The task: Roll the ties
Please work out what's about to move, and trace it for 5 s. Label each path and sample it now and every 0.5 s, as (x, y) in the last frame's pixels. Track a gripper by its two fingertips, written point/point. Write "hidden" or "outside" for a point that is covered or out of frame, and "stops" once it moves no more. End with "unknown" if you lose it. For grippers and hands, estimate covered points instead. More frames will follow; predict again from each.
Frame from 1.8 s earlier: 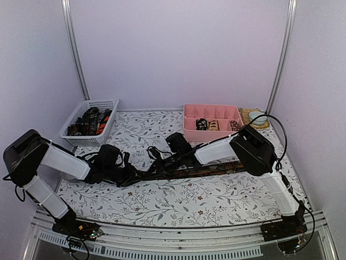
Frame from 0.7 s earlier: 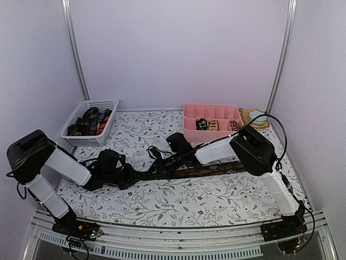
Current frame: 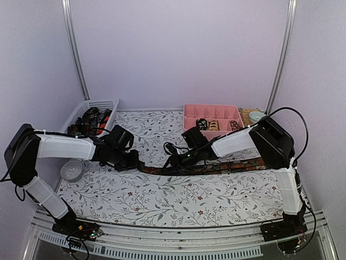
robot's left gripper: (138, 165)/(138, 165) (133, 167)/(133, 167) (131, 169)/(131, 169) (130, 171)/(130, 172) (133, 170)/(133, 170) (136, 172)/(137, 172) (140, 173)/(141, 174) (140, 173)/(144, 176) (139, 171)/(145, 176) (139, 164)/(151, 172) (130, 157)/(152, 163)
robot's right gripper: (161, 172)/(166, 174) (173, 164)/(179, 165) (178, 168)/(184, 168) (178, 168)/(184, 168) (178, 168)/(184, 168) (178, 168)/(184, 168) (178, 168)/(184, 168) (178, 168)/(184, 168) (178, 168)/(184, 168) (177, 167)/(183, 168) (171, 163)/(178, 165)

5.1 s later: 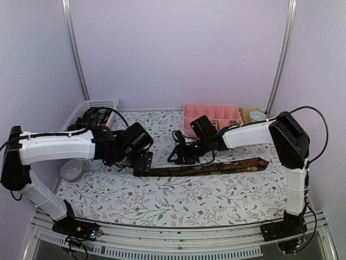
robot's left gripper: (127, 158)/(149, 162) (120, 169)/(135, 166) (127, 167)/(137, 162) (131, 170)/(139, 166) (132, 170)/(139, 167) (132, 171)/(139, 168) (134, 172)/(140, 168) (138, 172)/(141, 169) (137, 171)/(139, 170) (139, 165)/(142, 164) (140, 163)/(143, 163)
robot's right gripper: (168, 161)/(175, 163) (145, 157)/(152, 159) (143, 167)/(148, 169) (141, 169)/(145, 171) (142, 171)/(144, 172) (143, 173)/(145, 174) (144, 173)/(146, 174) (144, 172)/(146, 173) (146, 172)/(150, 175) (174, 163)/(179, 165) (195, 158)/(201, 160)

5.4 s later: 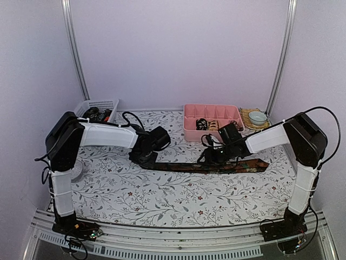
robot's left gripper: (141, 161)/(144, 162) (146, 161)/(149, 163) (151, 161)/(154, 164) (154, 163)/(158, 166) (155, 162)/(161, 167) (154, 160)/(161, 165) (152, 154)/(163, 162) (149, 148)/(169, 153) (142, 154)/(151, 154) (147, 158)/(153, 158) (150, 159)/(154, 159)
robot's right gripper: (198, 162)/(205, 164) (202, 162)/(209, 165) (203, 163)/(210, 166) (203, 163)/(210, 166) (203, 163)/(210, 166) (202, 163)/(209, 165) (202, 162)/(209, 165) (189, 147)/(196, 150) (160, 150)/(167, 153) (154, 156)/(161, 159) (155, 162)/(161, 164)

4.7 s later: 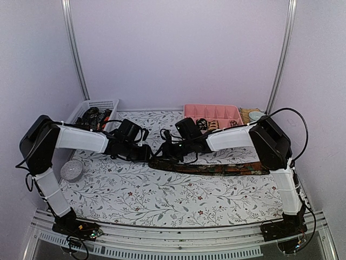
dark orange-green patterned tie: (214, 170) (214, 170) (214, 170) (214, 170) (214, 170) (214, 170) (214, 170) (214, 170) (214, 170) (210, 171) (207, 172)
robot's left gripper: (148, 158)/(154, 158) (151, 159)/(155, 158) (142, 163)/(150, 162) (148, 164)/(154, 162) (152, 164)/(157, 161) (154, 164)/(156, 162) (154, 163)/(156, 162) (154, 162)/(156, 162) (152, 161)/(154, 161) (146, 161)/(148, 161) (144, 159)/(146, 160)
robot's right gripper: (154, 158)/(160, 161) (156, 162)/(160, 164) (158, 165)/(161, 166) (159, 165)/(161, 166) (160, 165)/(162, 166) (160, 165)/(162, 166) (166, 163)/(171, 165) (179, 161)/(187, 163) (188, 163)/(197, 164) (196, 161)/(206, 162) (199, 164)/(207, 165)

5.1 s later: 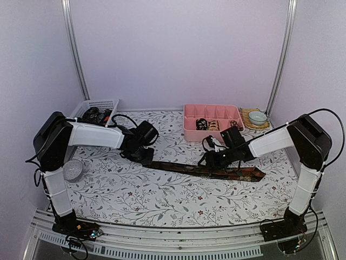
robot's left gripper: (144, 159)/(146, 160) (143, 156)/(145, 157) (143, 159)/(145, 160) (147, 160)/(148, 162) (149, 161)/(152, 163) (149, 161)/(154, 167) (149, 160)/(155, 166) (149, 155)/(159, 163) (146, 146)/(162, 155) (132, 146)/(143, 147) (139, 153)/(145, 154)
robot's right gripper: (199, 166)/(207, 166) (201, 168)/(208, 169) (201, 168)/(208, 169) (200, 167)/(208, 168) (200, 168)/(208, 169) (200, 168)/(208, 169) (201, 168)/(208, 169) (199, 165)/(207, 166) (192, 156)/(199, 157) (161, 155)/(169, 157) (150, 160)/(157, 163)

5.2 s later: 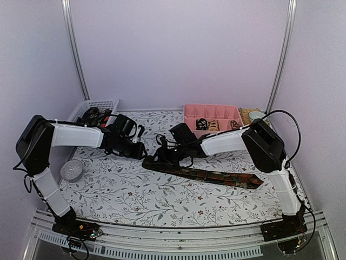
dark orange-green patterned tie: (205, 175) (205, 175) (205, 175) (205, 175) (205, 175) (205, 175) (205, 175) (203, 174) (201, 172) stops
robot's left gripper: (141, 154)/(147, 155) (144, 157)/(149, 157) (145, 157)/(150, 157) (142, 160)/(151, 161) (143, 165)/(151, 164) (147, 164)/(153, 163) (148, 166)/(151, 164) (148, 165)/(150, 164) (144, 162)/(146, 162) (143, 157)/(146, 158) (142, 158)/(144, 159)
robot's right gripper: (150, 162)/(157, 165) (148, 161)/(155, 164) (151, 163)/(154, 164) (154, 167)/(156, 169) (154, 168)/(156, 169) (154, 168)/(156, 169) (154, 168)/(156, 169) (153, 167)/(158, 170) (172, 171)/(178, 173) (181, 172)/(187, 173) (187, 172)/(193, 174)

